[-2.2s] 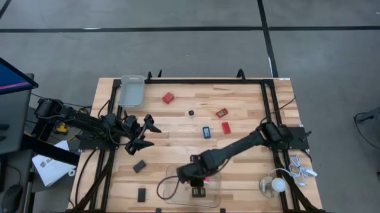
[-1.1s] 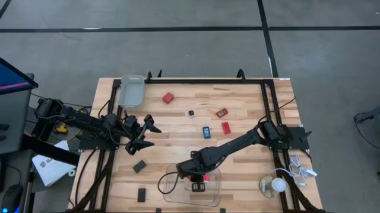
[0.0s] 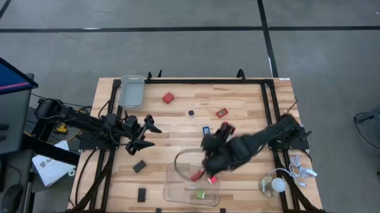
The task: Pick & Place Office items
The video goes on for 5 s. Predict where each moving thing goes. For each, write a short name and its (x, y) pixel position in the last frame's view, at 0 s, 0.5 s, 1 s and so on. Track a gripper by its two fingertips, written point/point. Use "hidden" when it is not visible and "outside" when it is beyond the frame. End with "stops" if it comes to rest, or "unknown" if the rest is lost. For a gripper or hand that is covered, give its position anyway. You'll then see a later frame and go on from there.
large red stamp: (168, 98) (168, 98) (168, 98) (168, 98) (168, 98) (168, 98) (168, 98) (169, 97) (170, 99) (171, 104) (171, 132)
robot's left gripper: (162, 132)/(155, 144) (162, 132)/(155, 144) (162, 132)/(155, 144) (171, 124)/(170, 136) (167, 92)/(173, 99) (170, 85)/(179, 90) (163, 93)/(171, 101) (164, 97)/(171, 104) (165, 98)/(170, 103) (167, 100)/(171, 106) (165, 130)/(165, 138)
robot's right gripper: (207, 143)/(212, 133) (218, 110)/(225, 103) (208, 110)/(212, 102) (206, 131)/(208, 122) (221, 149)/(225, 139) (229, 161)/(232, 150) (239, 169)/(241, 157) (241, 171)/(243, 159) stops

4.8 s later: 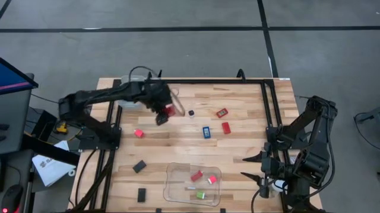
large red stamp: (170, 111) (172, 164) (183, 180) stops
robot's left gripper: (167, 111)/(169, 118) (171, 162)/(169, 171) (181, 176)/(179, 186) (181, 177)/(180, 186) (181, 176)/(179, 186) (184, 177)/(181, 188) (164, 153)/(164, 165) (144, 142)/(146, 152) (134, 127)/(139, 138) (136, 129)/(137, 141) (140, 127)/(136, 139)
robot's right gripper: (241, 172)/(243, 161) (242, 173)/(243, 161) (242, 172)/(243, 160) (242, 172)/(243, 160) (242, 172)/(243, 160) (242, 172)/(243, 160) (244, 175)/(245, 163) (243, 173)/(245, 161) (245, 175)/(246, 162) (251, 181)/(251, 168) (251, 181)/(251, 168)

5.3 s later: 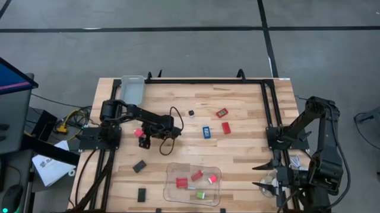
pink stamp: (139, 133) (138, 134) (137, 134) hidden (171, 137) (181, 166) (187, 177) (189, 187) stops
robot's left gripper: (141, 127)/(138, 138) (138, 129)/(135, 139) (137, 132)/(135, 137) (144, 130)/(143, 135) (167, 128)/(167, 134) (185, 165)/(184, 172) (194, 181)/(192, 188) (191, 186)/(190, 193) (191, 191)/(189, 198) (194, 184)/(193, 191) (194, 184)/(192, 192)

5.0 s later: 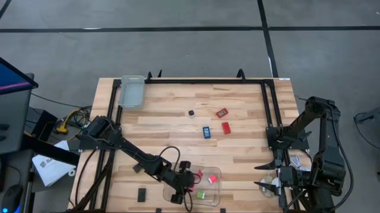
pink stamp: (192, 187) (194, 187) (197, 188) stops
robot's left gripper: (194, 184)/(192, 192) (195, 182)/(192, 194) (187, 174)/(184, 188) (163, 156)/(164, 169) (185, 121)/(190, 131) (189, 109)/(192, 119) (188, 108)/(193, 117) (190, 109)/(194, 119) (190, 110)/(193, 119) (190, 112)/(192, 116) (193, 115)/(194, 119)
robot's right gripper: (254, 182)/(254, 169) (254, 182)/(254, 169) (254, 182)/(255, 169) (255, 182)/(255, 169) (255, 182)/(255, 169) (255, 181)/(255, 168) (254, 181)/(255, 168) (254, 181)/(255, 168) (256, 184)/(256, 171) (258, 190)/(257, 176) (259, 190)/(259, 176)

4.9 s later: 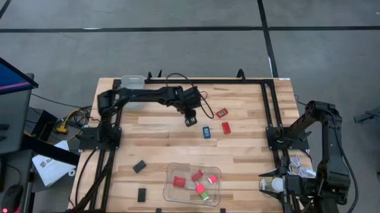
black and white stamp: hidden hidden (186, 167) (186, 180) (186, 176) (185, 174) (186, 169) (186, 169) (186, 169) stops
robot's left gripper: (193, 113)/(195, 117) (176, 130)/(177, 135) (188, 165)/(186, 170) (185, 182)/(184, 188) (186, 172)/(186, 177) (186, 170)/(185, 183) (185, 149)/(186, 154) (177, 148)/(177, 148) (176, 158)/(176, 158) (175, 163)/(175, 163) (175, 140)/(175, 140)

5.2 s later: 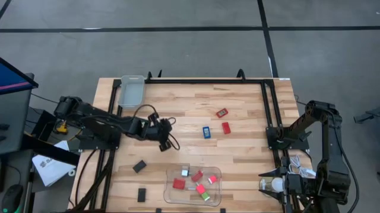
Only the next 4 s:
black eraser: (140, 166) (140, 166) (140, 166) hidden hidden hidden hidden hidden (137, 89)
robot's left gripper: (170, 130)/(170, 131) (154, 145)/(157, 153) (141, 156)/(145, 165) (139, 160)/(145, 171) (143, 164)/(146, 168) (160, 132)/(163, 137) (153, 88)/(158, 90) (139, 84)/(144, 85) (130, 83)/(135, 84)

